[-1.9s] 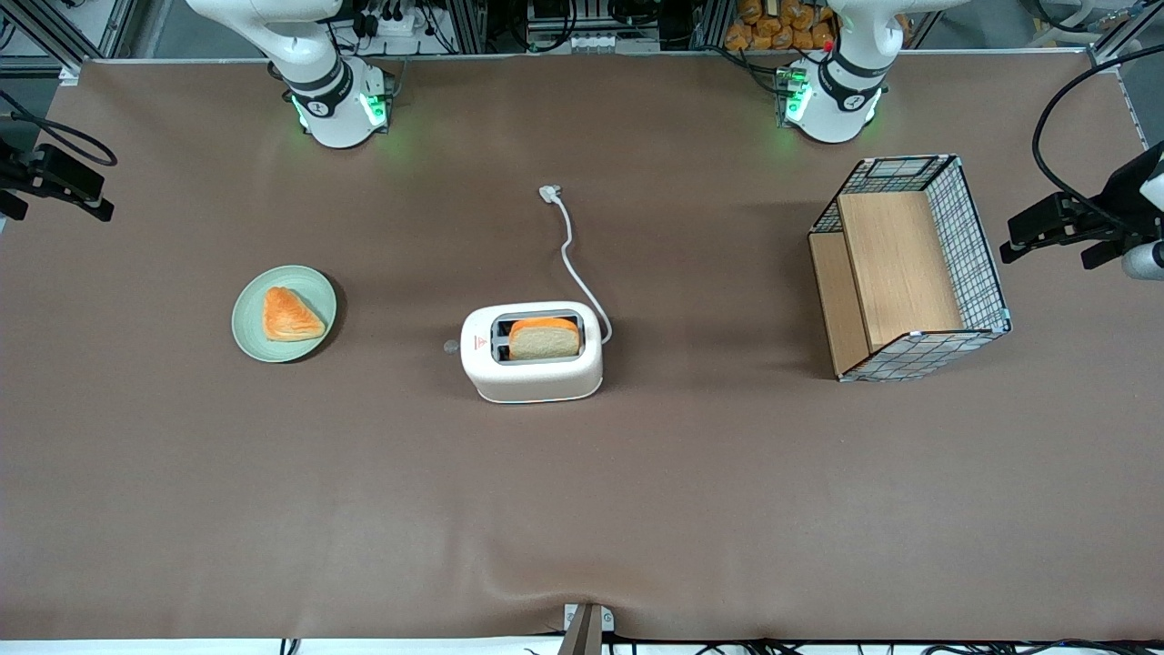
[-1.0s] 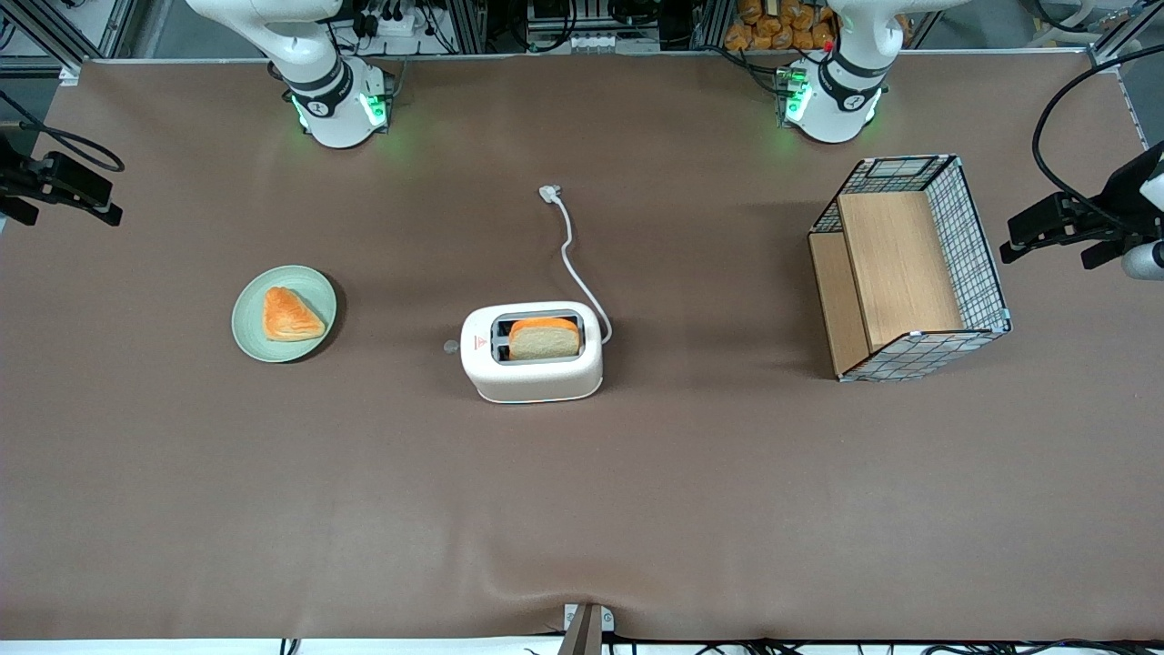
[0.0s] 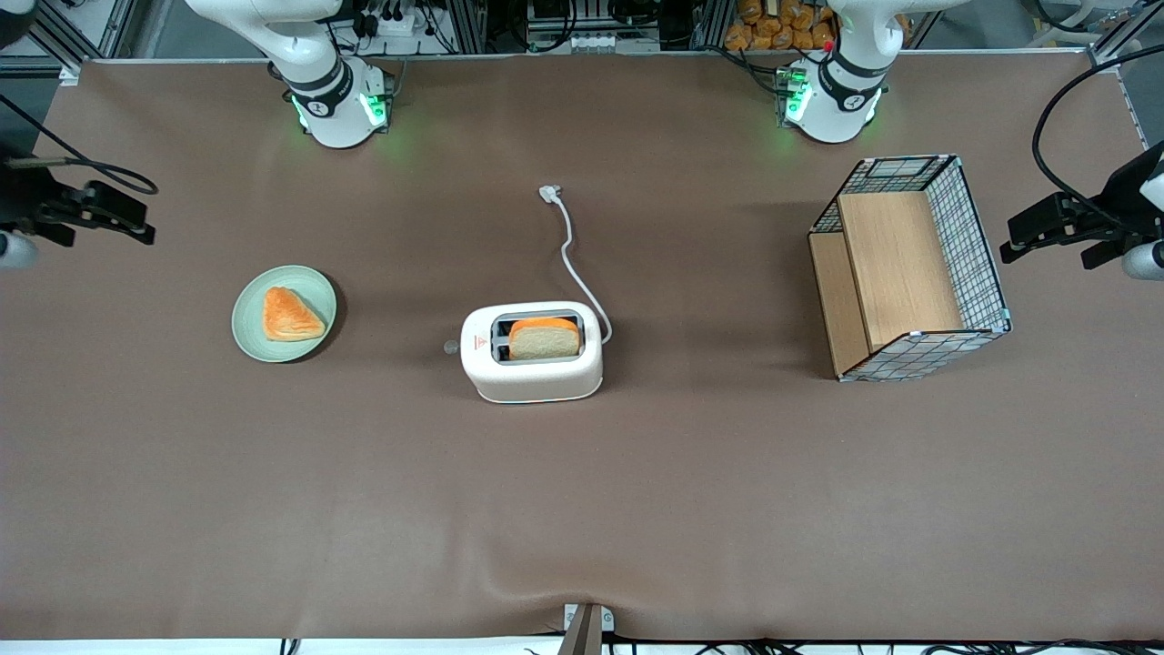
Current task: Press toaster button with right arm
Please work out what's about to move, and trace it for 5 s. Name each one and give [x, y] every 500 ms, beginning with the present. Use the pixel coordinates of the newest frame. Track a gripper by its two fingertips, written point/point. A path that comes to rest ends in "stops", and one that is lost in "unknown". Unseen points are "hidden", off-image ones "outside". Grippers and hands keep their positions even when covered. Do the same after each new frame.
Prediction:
gripper: [78, 241]/[151, 238] [172, 275]/[226, 269] [273, 306]/[283, 305] [367, 325]/[368, 325] [412, 339]/[413, 339] [434, 342]/[435, 342] [446, 344]/[447, 344] [450, 346]/[450, 346] [453, 350]/[453, 350] stops

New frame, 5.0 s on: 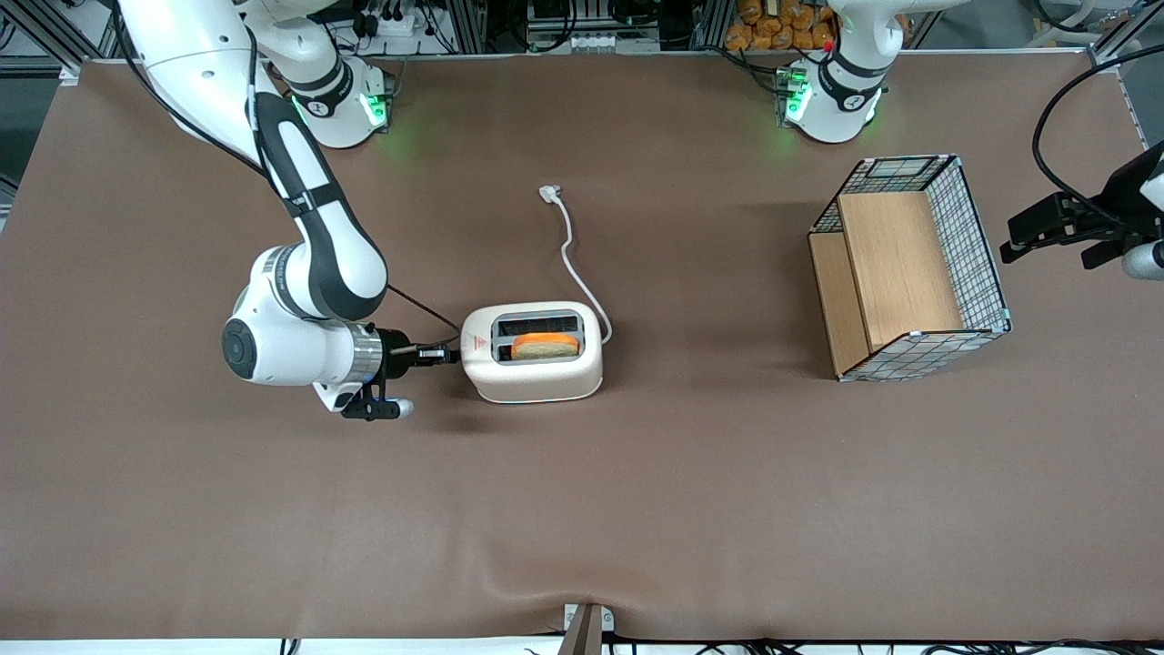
gripper: [454, 357]/[455, 357] [457, 361]/[458, 361] [458, 361]/[458, 361] [458, 361]/[458, 361] [458, 362]/[458, 361] [458, 362]/[459, 362] [437, 364]/[451, 363] [378, 373]/[418, 368] [288, 372]/[340, 360] [159, 351]/[216, 342] [32, 276]/[108, 271]

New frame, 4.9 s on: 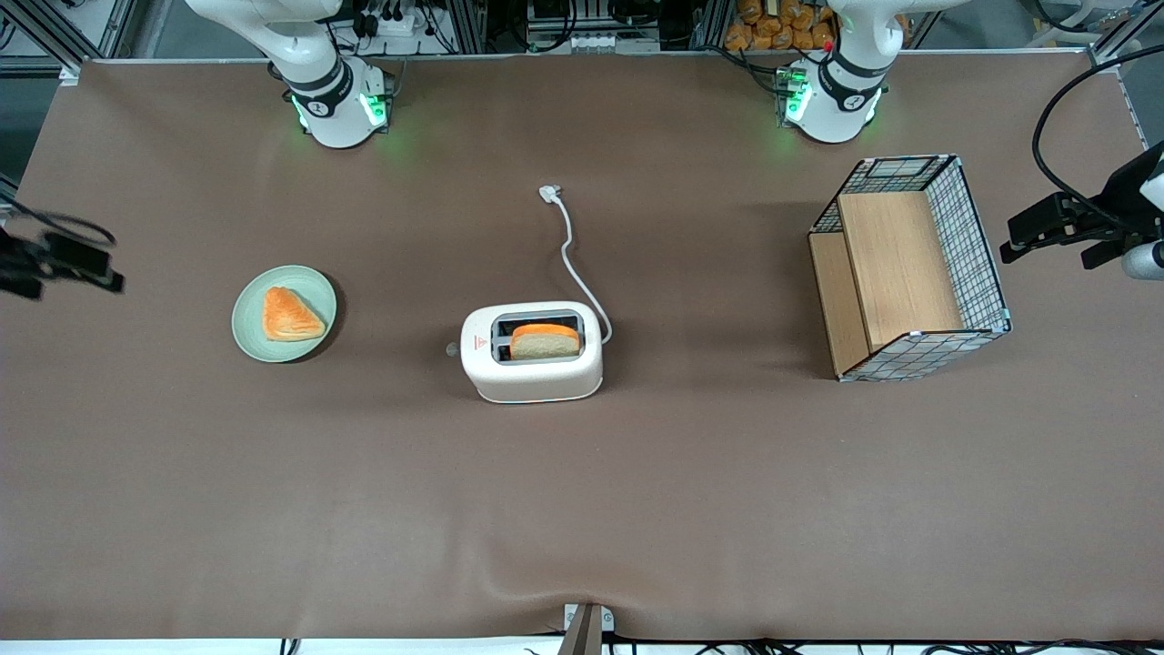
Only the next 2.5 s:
gripper: [47, 294]/[122, 287] [21, 247]/[99, 245] [48, 254]/[122, 253] stops

